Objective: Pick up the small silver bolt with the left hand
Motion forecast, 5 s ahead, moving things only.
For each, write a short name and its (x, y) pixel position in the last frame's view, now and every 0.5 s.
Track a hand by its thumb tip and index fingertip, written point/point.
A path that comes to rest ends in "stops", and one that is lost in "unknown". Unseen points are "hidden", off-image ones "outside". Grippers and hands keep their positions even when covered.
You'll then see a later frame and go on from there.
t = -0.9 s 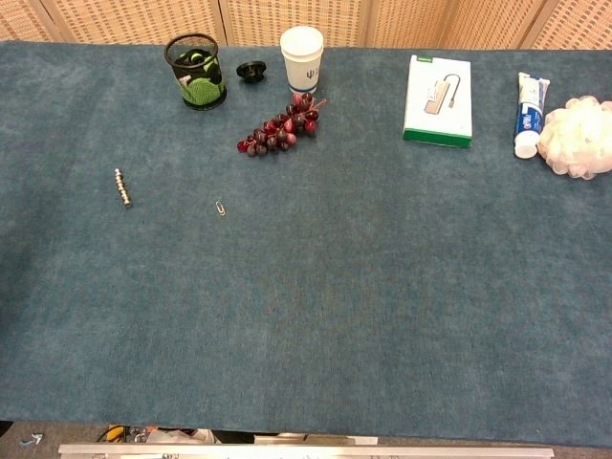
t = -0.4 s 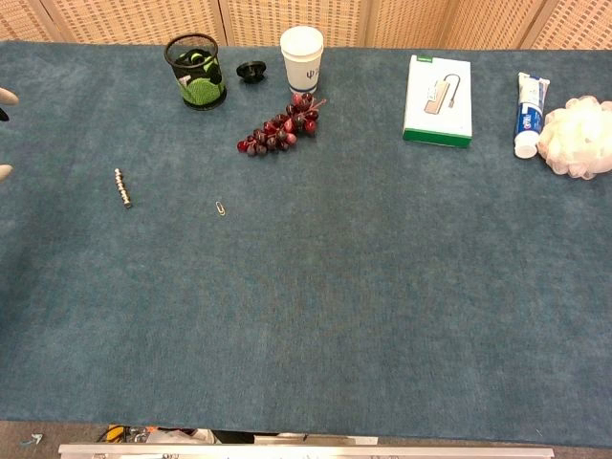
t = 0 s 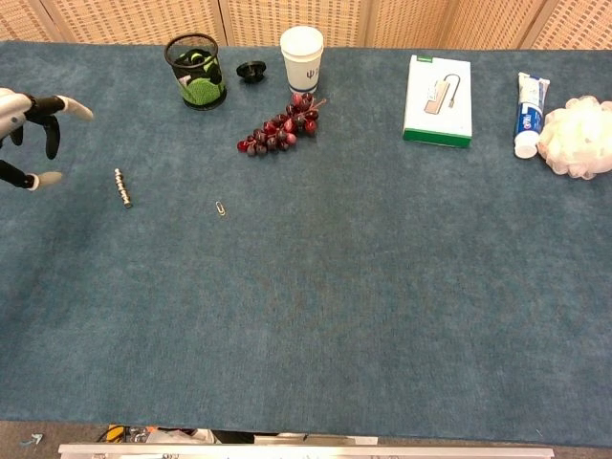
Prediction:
small silver bolt: (122, 188) (122, 188) (122, 188) (122, 188) (119, 192) (113, 198) stops
left robot hand: (59, 176)/(91, 116) (77, 167)/(105, 143) (90, 170)/(116, 159) (94, 179)/(119, 168) (89, 191)/(113, 180) (77, 203)/(100, 186) (86, 204)/(99, 183) (100, 203)/(104, 189) (100, 205)/(103, 191) (101, 206)/(102, 193) (102, 205)/(99, 194)

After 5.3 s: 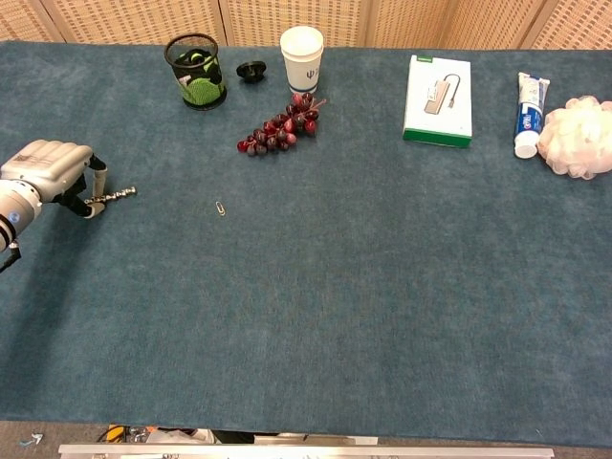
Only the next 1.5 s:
small silver bolt: (111, 196) (107, 189) (115, 181) (165, 192)
left robot hand: (102, 205)/(98, 195) (98, 198)/(93, 189) (105, 190)/(101, 180) (154, 200)/(151, 189)

